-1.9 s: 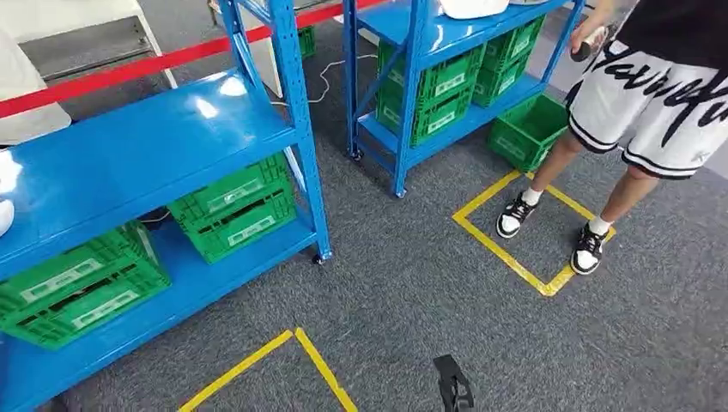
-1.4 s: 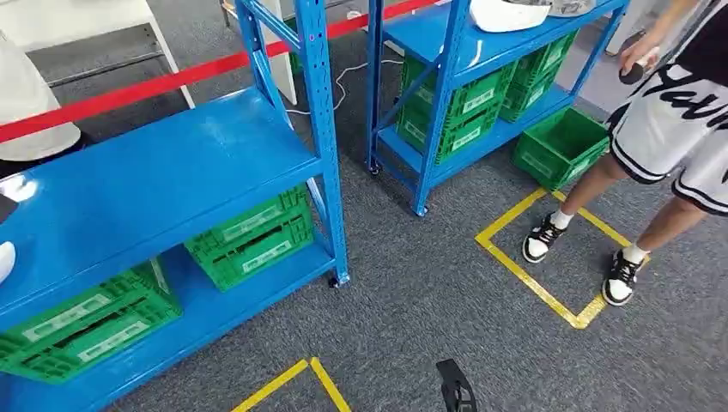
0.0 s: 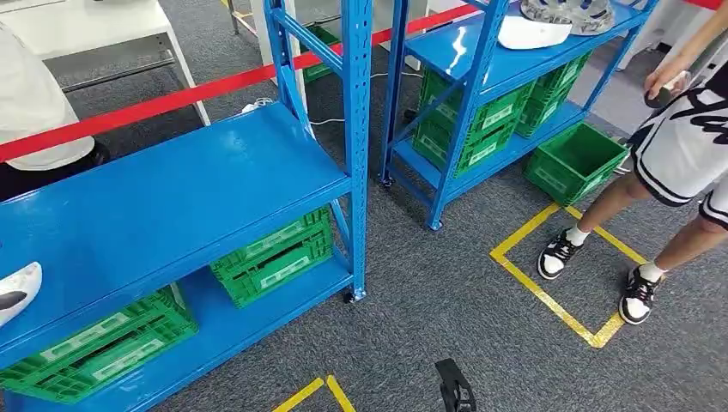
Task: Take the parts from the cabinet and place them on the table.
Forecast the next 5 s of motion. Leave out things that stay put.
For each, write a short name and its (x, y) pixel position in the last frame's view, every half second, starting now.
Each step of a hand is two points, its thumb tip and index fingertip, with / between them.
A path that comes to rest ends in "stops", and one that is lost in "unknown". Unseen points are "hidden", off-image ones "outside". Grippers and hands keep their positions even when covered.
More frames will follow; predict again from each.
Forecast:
white mirror cover: (15, 294) (15, 294) (17, 293) (25, 291) (28, 289) hidden hidden (14, 120) (20, 124) (18, 135) (16, 137)
human hand on the right: (667, 84)/(650, 97) (666, 81)/(649, 94) (665, 81)/(648, 93) (666, 80)/(649, 92) (667, 79)/(650, 91) (666, 77)/(649, 89) (665, 77)/(648, 90) (662, 72)/(645, 84) (647, 65)/(629, 78) (624, 56)/(607, 68) (600, 45)/(583, 56)

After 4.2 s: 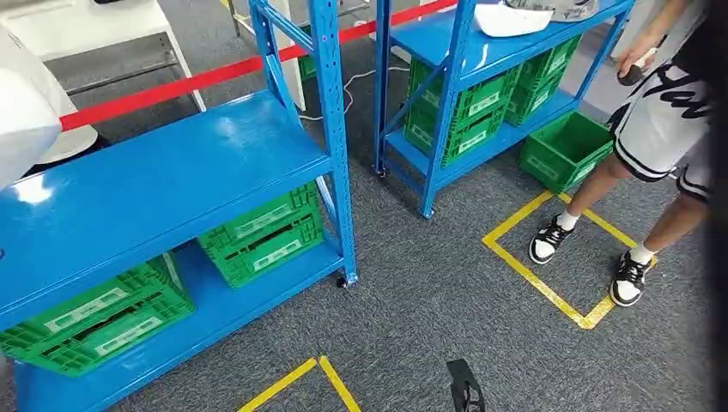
white mirror cover: (20, 125) (17, 142) (15, 134) (18, 140) (18, 146) (3, 121) hidden hidden hidden hidden hidden
human hand on the right: (638, 64)/(620, 76) (615, 50)/(598, 63) (589, 41)/(572, 52) (570, 28)/(555, 41) (556, 18)/(541, 30) (535, 8)/(521, 18) outside outside outside outside outside

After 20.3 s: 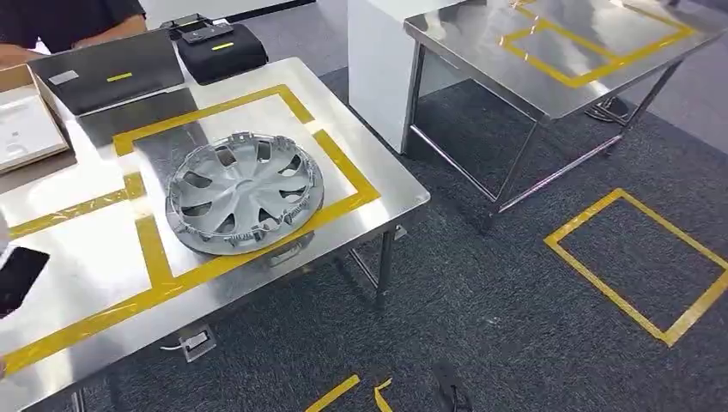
white mirror cover: (2, 232) (63, 243) (112, 252) (117, 253) (109, 247) (99, 230) (88, 214) (79, 192) (70, 169) (81, 149) (94, 134)
left robot hand: outside outside (102, 257)/(87, 204) (25, 157)/(13, 122) (30, 142)/(6, 102) (30, 158)/(8, 118) (31, 173)/(11, 133) outside outside outside outside

